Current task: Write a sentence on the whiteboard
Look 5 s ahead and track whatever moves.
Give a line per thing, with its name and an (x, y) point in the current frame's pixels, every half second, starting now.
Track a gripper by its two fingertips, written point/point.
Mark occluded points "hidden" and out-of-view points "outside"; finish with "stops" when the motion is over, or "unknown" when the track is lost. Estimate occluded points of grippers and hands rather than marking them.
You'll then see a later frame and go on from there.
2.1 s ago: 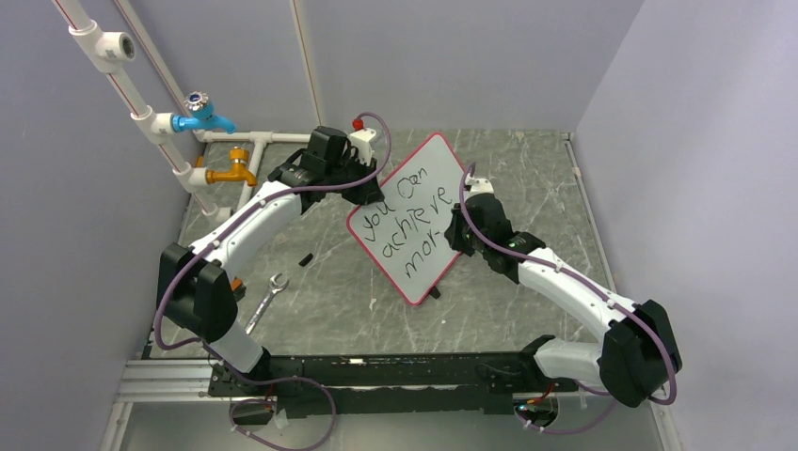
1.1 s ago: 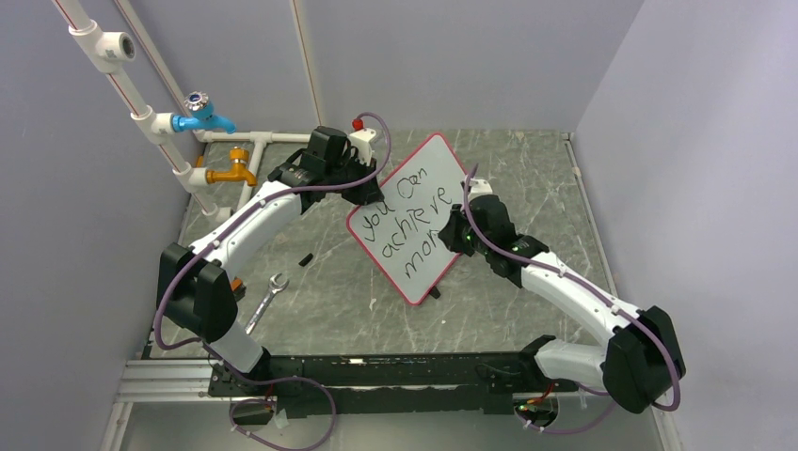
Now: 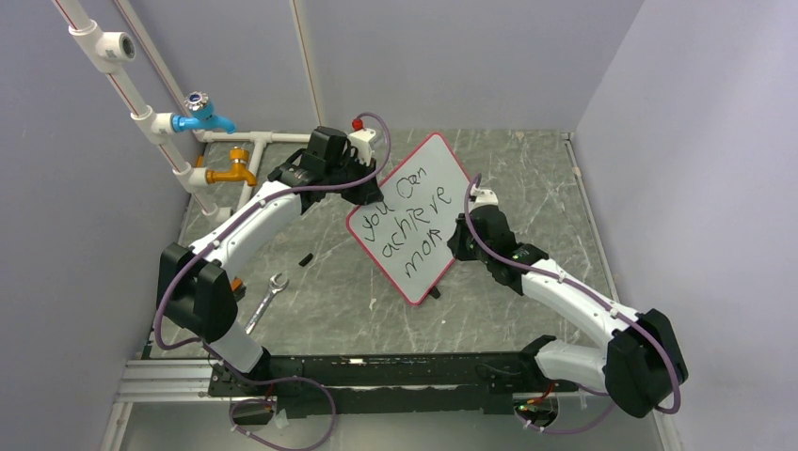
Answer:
red-framed whiteboard: (423, 218) (424, 217) (433, 225) (444, 235) (455, 245) (456, 251) stops
white marker pen: (455, 243) (454, 201) (466, 199) (481, 208) (496, 217) (495, 217) (495, 217) (494, 217) (493, 216) (491, 213) (486, 213)
robot's left gripper: (380, 197)/(382, 198) (381, 196)/(383, 197) (384, 195)/(386, 196) (395, 192)/(397, 194) (415, 211)/(417, 213) (417, 219)/(418, 220) (415, 218)/(418, 222) (411, 225)/(419, 234) (406, 217)/(420, 235) (364, 205)/(385, 227) (300, 244)/(326, 254)
robot's right gripper: (450, 243)/(452, 243) (449, 202)/(452, 202) (478, 205)/(481, 205) (484, 216)/(487, 216) (492, 214)/(495, 214) (491, 214)/(494, 215) (491, 215)/(494, 215) (490, 215)/(493, 215) (489, 215)/(492, 215) (487, 209)/(490, 210) (482, 211)/(485, 211)

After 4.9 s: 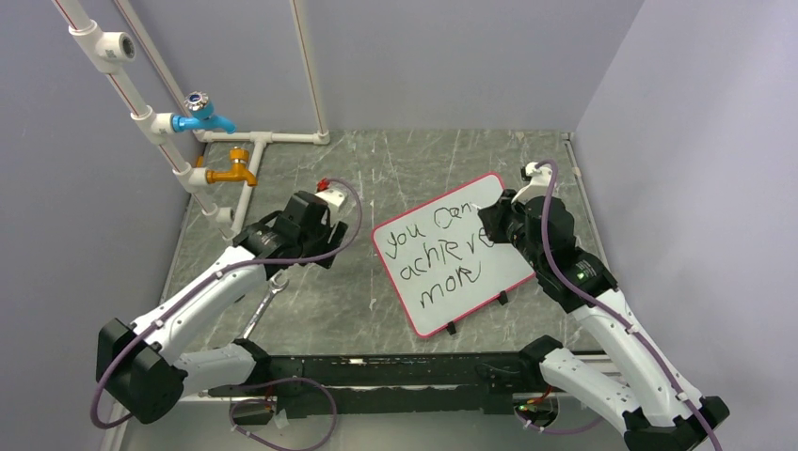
white marker pen: (486, 213) (486, 213) (483, 215) (481, 216) (481, 216) (480, 216) (477, 217) (470, 216) (460, 214) (439, 227) (419, 242)
black marker cap: (305, 259) (305, 259) (305, 259) (306, 261) (315, 263) (329, 265) hidden hidden (353, 244) (360, 252) (365, 259)
robot's left gripper: (305, 240)/(331, 252) (296, 255)/(321, 259) (300, 258)/(321, 259) (306, 262)/(316, 261) (316, 259)/(316, 259) (333, 260)/(333, 260) (337, 232)/(337, 232) (344, 222)/(344, 222) (353, 244)/(353, 244) (358, 256)/(358, 256) (364, 261)/(364, 261)
robot's right gripper: (483, 211)/(486, 211) (483, 210)/(486, 210) (479, 213)/(483, 213) (478, 214)/(481, 214) (477, 214)/(480, 214) (477, 214)/(480, 214) (474, 215)/(477, 215) (467, 214)/(470, 213) (456, 213)/(458, 213) (436, 226)/(438, 224) (416, 241)/(417, 240)

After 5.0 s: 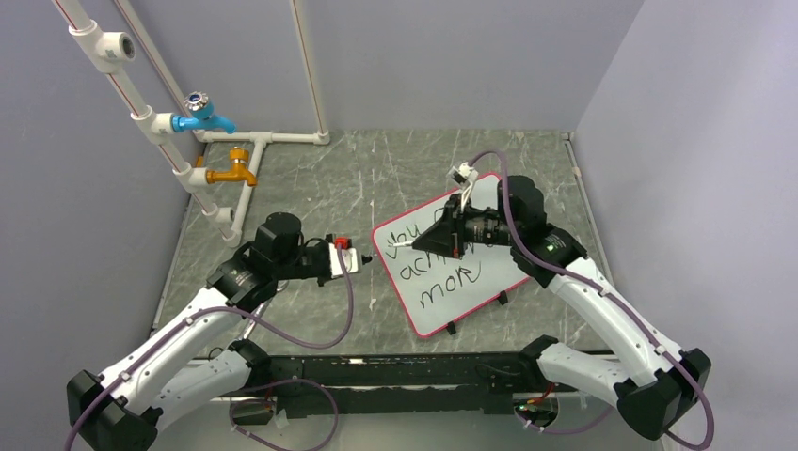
white marker pen: (418, 243) (399, 255) (397, 254) (393, 255) (389, 256) (384, 257) (379, 261) (375, 265) hidden hidden hidden
black marker cap: (365, 259) (368, 259) (367, 260) (366, 261) (365, 262) (363, 263) (359, 266) (356, 272) (354, 275) (356, 272) (356, 266)
robot's left gripper: (364, 261)/(364, 261) (367, 262)/(367, 262) (367, 263)/(367, 263) (367, 263)/(367, 263) (367, 264)/(367, 264) (365, 266)/(365, 266) (359, 268)/(359, 268) (357, 278)/(357, 278) (356, 279)/(356, 279) (361, 265)/(362, 276) (364, 269)/(364, 269)
robot's right gripper: (413, 243)/(414, 242) (398, 256)/(399, 254) (396, 255)/(397, 253) (392, 257)/(393, 255) (384, 258)/(386, 256) (377, 261)/(378, 259) (369, 262)/(370, 260) (364, 274)/(365, 271) (364, 276)/(365, 273) (365, 273)/(366, 270) (364, 274)/(369, 262)

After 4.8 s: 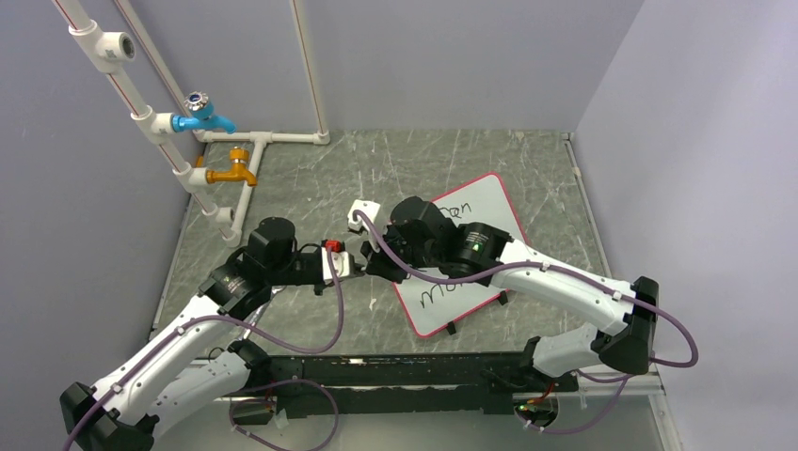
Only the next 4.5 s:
white marker pen: hidden (370, 249) (359, 207) (346, 212) (345, 237) (340, 245) stops
black marker cap: (357, 269) (354, 259) hidden (333, 242) (335, 256) (331, 260) stops
robot's left gripper: (364, 271)/(364, 271) (363, 261)/(363, 261) (353, 221)/(353, 221) (340, 233)/(340, 233) (339, 256)/(341, 257) (330, 246)/(348, 251) (318, 217)/(347, 228) (301, 197)/(338, 208) (308, 197)/(343, 214) (313, 200)/(346, 220)
robot's right gripper: (367, 270)/(368, 267) (367, 262)/(392, 228) (395, 230)/(433, 208) (405, 232)/(444, 214) (410, 234)/(448, 218) (412, 233)/(451, 217) (418, 229)/(458, 215) (424, 225)/(464, 214) (425, 238)/(464, 229) (439, 259)/(475, 256)

